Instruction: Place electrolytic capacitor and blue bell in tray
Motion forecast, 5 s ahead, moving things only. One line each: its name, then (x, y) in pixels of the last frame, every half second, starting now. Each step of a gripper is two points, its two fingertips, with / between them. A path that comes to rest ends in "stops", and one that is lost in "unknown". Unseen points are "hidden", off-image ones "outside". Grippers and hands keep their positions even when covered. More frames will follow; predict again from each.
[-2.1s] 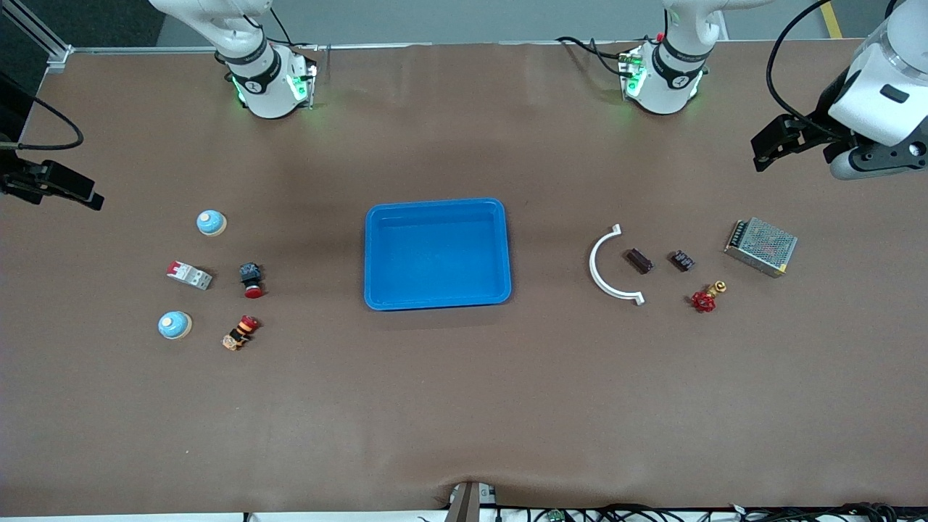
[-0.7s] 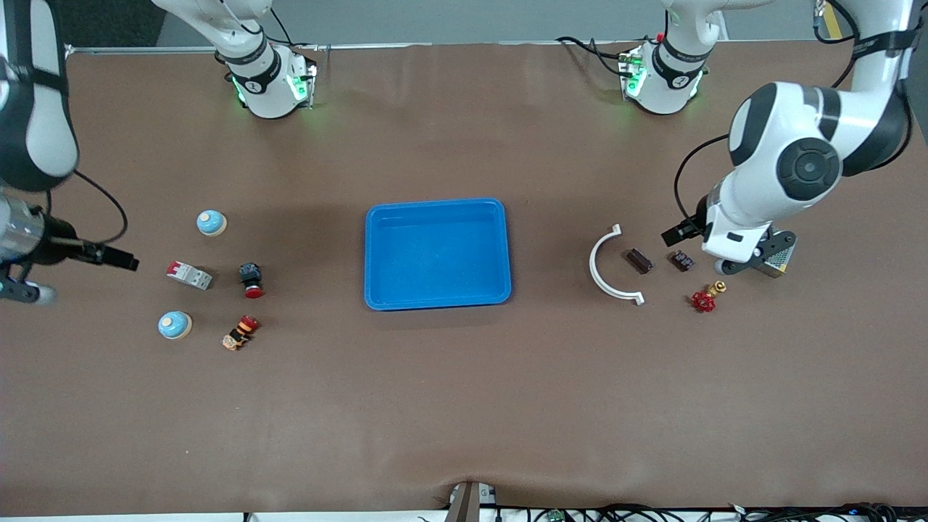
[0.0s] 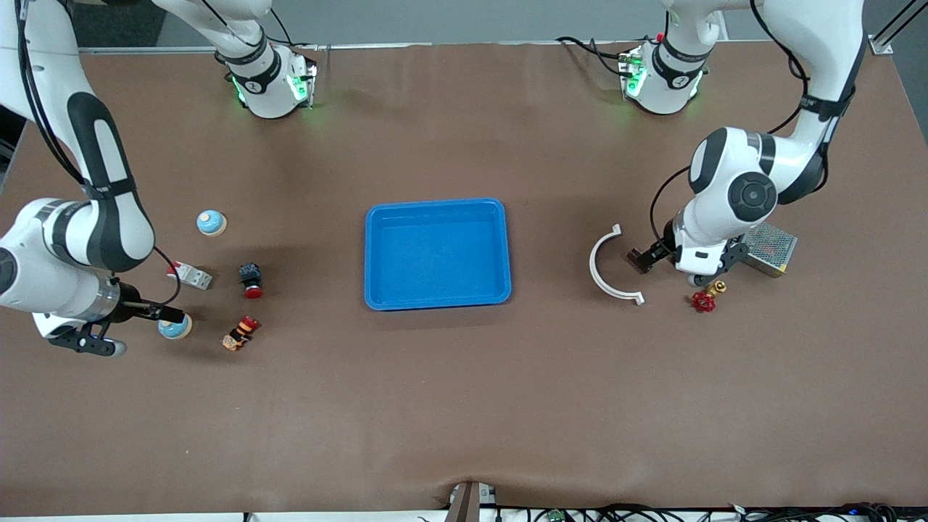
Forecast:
light blue bell: (174, 325) (174, 325) (174, 325) (174, 325) (181, 321) (192, 314) (204, 308) (245, 292) (300, 272) (356, 252) (386, 242)
dark cylindrical electrolytic capacitor: (638, 261) (638, 261) (638, 261) hidden hidden hidden hidden hidden hidden (464, 232) (464, 232)
robot's left gripper: (644, 260)/(674, 238) (631, 271)/(654, 250) (631, 265)/(644, 254) (614, 264)/(622, 256) (557, 250)/(566, 241) (478, 237)/(485, 228) (456, 233)/(463, 224) (463, 255)/(480, 227) (539, 274)/(559, 239) (615, 278)/(636, 245) (664, 273)/(689, 243)
robot's right gripper: (142, 310)/(180, 319) (155, 315)/(190, 323) (151, 315)/(186, 322) (155, 317)/(190, 324) (162, 319)/(187, 324) (167, 321)/(191, 325) (185, 304)/(210, 310) (224, 277)/(246, 287) (323, 238)/(344, 253) (358, 235)/(376, 250) (389, 230)/(406, 245)

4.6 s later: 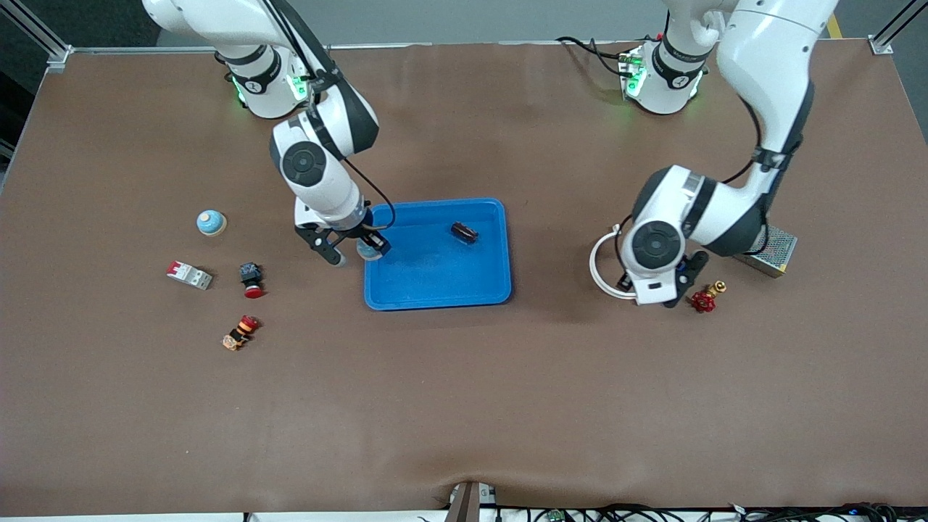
light blue bell: (370, 246) (391, 240) (405, 234) stops
short black electrolytic capacitor: hidden hidden (682, 261) (682, 261) hidden hidden hidden hidden hidden (474, 276) (474, 276)
robot's left gripper: (630, 278)/(652, 245) (669, 271)/(694, 242) (678, 270)/(700, 244) (680, 263)/(688, 254) (659, 274)/(668, 264) (585, 279)/(593, 268) (503, 276)/(510, 265) (473, 267)/(479, 255) (471, 277)/(478, 262) (478, 300)/(502, 270) (564, 284)/(608, 261)
robot's right gripper: (366, 234)/(384, 249) (393, 228)/(410, 243) (402, 223)/(419, 238) (396, 219)/(420, 241) (387, 218)/(414, 243) (325, 236)/(359, 255) (264, 241)/(301, 254) (246, 232)/(281, 241) (225, 222)/(260, 228) (183, 217)/(218, 220) (178, 212)/(212, 215)

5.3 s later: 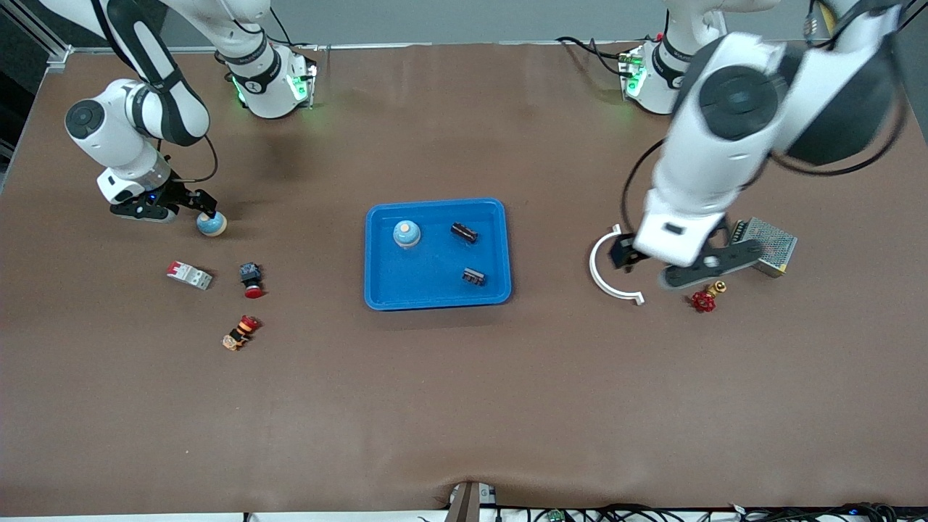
light blue bell: (212, 222) (212, 222) (212, 222) (212, 222) (215, 226) (232, 231) (269, 237) (309, 244) (350, 250) (380, 263) (397, 267)
robot's left gripper: (629, 268)/(681, 250) (725, 226)/(785, 214) (782, 205)/(845, 195) (786, 198)/(850, 189) (785, 194)/(849, 185) (786, 190)/(850, 181) (784, 184)/(848, 174) stops
robot's right gripper: (177, 212)/(211, 215) (183, 217)/(217, 220) (190, 218)/(223, 222) (196, 219)/(220, 223) (200, 222)/(222, 226) (221, 229)/(243, 234) (250, 224)/(274, 233) (290, 230)/(312, 243) (343, 238)/(363, 253) (373, 253)/(390, 269) (391, 257)/(408, 272)

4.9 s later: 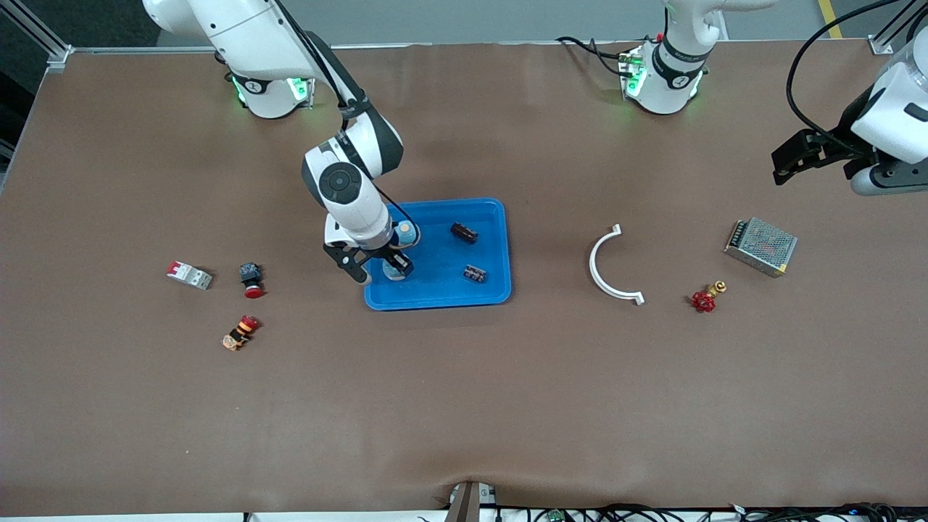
robot's right gripper: (388, 256)/(405, 271) (393, 258)/(410, 273) (393, 261)/(410, 277) (387, 262)/(411, 286) (352, 282)/(380, 307) (281, 302)/(315, 322) (217, 308)/(253, 323) (157, 287)/(202, 299) (105, 255)/(155, 266) (77, 244)/(130, 255) (47, 222)/(102, 232)

